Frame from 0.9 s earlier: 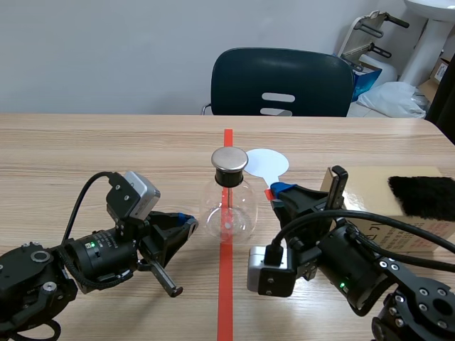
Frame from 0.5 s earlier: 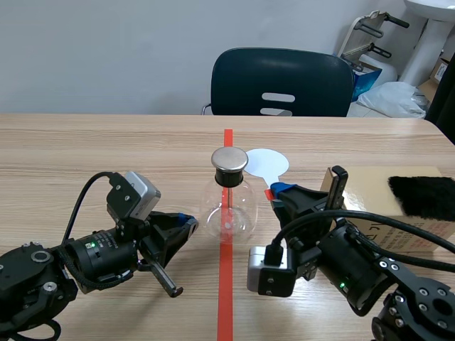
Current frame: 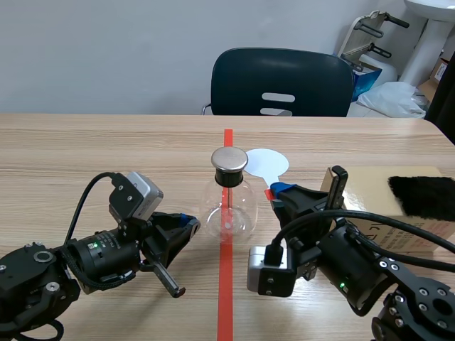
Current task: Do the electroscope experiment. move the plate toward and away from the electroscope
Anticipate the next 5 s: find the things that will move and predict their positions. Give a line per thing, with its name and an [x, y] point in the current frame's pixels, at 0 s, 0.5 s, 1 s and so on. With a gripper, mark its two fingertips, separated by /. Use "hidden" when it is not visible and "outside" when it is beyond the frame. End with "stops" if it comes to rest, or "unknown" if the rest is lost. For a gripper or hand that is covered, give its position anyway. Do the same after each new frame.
white paddle-shaped plate with red handle: [267, 168] [267, 168] [271, 164] [289, 146] [306, 129] [305, 110] [247, 129] [219, 148] [224, 149] [262, 139] [289, 132]
robot's right gripper: [274, 189]/[274, 188] [274, 189]/[274, 188] [274, 189]/[274, 188] [276, 188]/[276, 187] [309, 174]/[309, 173] [315, 128]/[315, 127] [254, 154]/[254, 153] [232, 174]/[232, 173] [237, 172]/[237, 171] [266, 158]/[266, 157] [291, 151]/[292, 150]

